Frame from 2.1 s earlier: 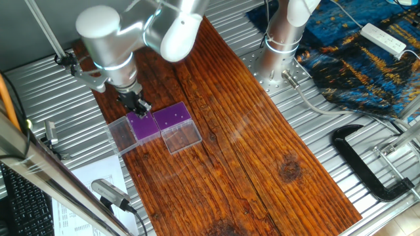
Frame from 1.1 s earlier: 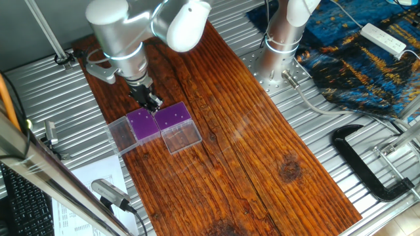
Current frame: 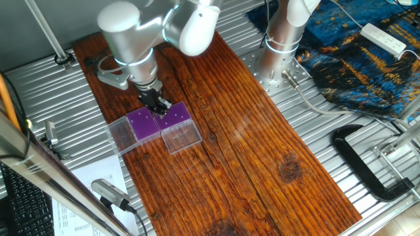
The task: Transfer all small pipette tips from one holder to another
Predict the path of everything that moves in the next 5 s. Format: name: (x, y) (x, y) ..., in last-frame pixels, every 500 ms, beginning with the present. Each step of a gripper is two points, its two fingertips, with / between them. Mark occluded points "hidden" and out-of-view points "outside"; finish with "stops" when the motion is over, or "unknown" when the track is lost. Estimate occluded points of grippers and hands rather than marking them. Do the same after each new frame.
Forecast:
gripper: (159, 116)/(158, 116) (162, 116)/(161, 115) (160, 117)/(160, 117) (160, 118)/(160, 117) (160, 117)/(159, 117) (159, 117)/(159, 117) (159, 118)/(158, 118) (159, 119)/(158, 119) (159, 119)/(158, 119) (160, 119)/(155, 117) (155, 109)/(151, 107)

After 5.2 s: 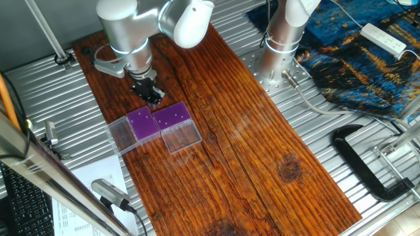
gripper: (154, 107)/(152, 106) (153, 107)/(153, 107) (152, 107)/(152, 107) (152, 107)/(152, 107) (146, 108)/(146, 108) (140, 111)/(140, 111) stops

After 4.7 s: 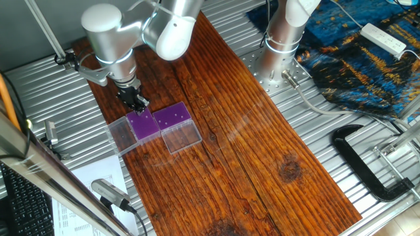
small clear pipette tip: (139, 113) (138, 113) (138, 110) (148, 109) (154, 108) (155, 110) (156, 111) (157, 111) (162, 111) (174, 107) (176, 106)
gripper: (138, 114)/(138, 113) (138, 113)/(138, 112) (138, 110)/(137, 110) (143, 107)/(143, 107) (154, 107)/(153, 107) (154, 108)/(153, 108) (154, 110)/(153, 110) (154, 110)/(153, 109) (158, 110)/(158, 110) (173, 106)/(172, 106) (174, 105)/(174, 105)

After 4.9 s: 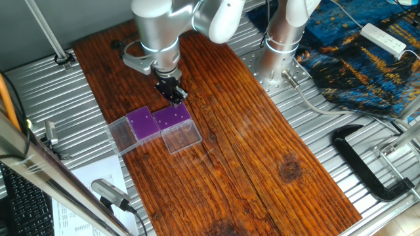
gripper: (174, 105)/(174, 105) (176, 105)/(175, 105) (177, 105)/(176, 104) (177, 105)/(176, 105) (177, 106)/(177, 105) (177, 106)/(177, 106) (177, 107)/(177, 106) (178, 107)/(174, 105) (163, 110)/(163, 110) (153, 111)/(153, 111) (149, 114)/(145, 112)

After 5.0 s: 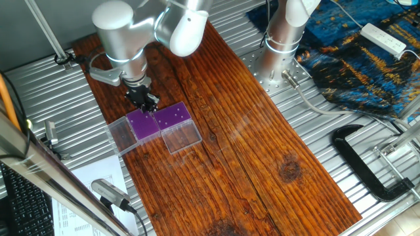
small clear pipette tip: (147, 117) (147, 117) (147, 117) (147, 117) (147, 117) (147, 117) (146, 115) (151, 110) (159, 109) (163, 109) (166, 111)
gripper: (149, 114)/(145, 112) (146, 116)/(142, 115) (147, 117)/(142, 115) (148, 118)/(143, 116) (148, 118)/(143, 116) (146, 117)/(146, 117) (145, 115)/(145, 115) (147, 109)/(146, 109) (158, 109)/(157, 108) (162, 107)/(161, 107) (164, 110)/(164, 109)

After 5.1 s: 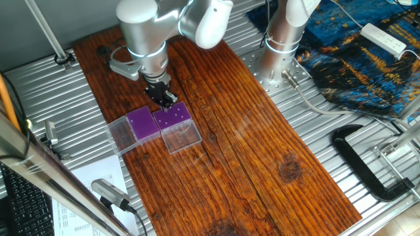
gripper: (164, 110)/(164, 109) (166, 110)/(165, 110) (166, 111)/(166, 111) (166, 111)/(165, 111) (166, 111)/(165, 111) (166, 111)/(165, 111) (166, 112)/(165, 111) (168, 113)/(163, 111) (163, 112)/(159, 110) (154, 112)/(149, 110) (147, 114)/(142, 112)

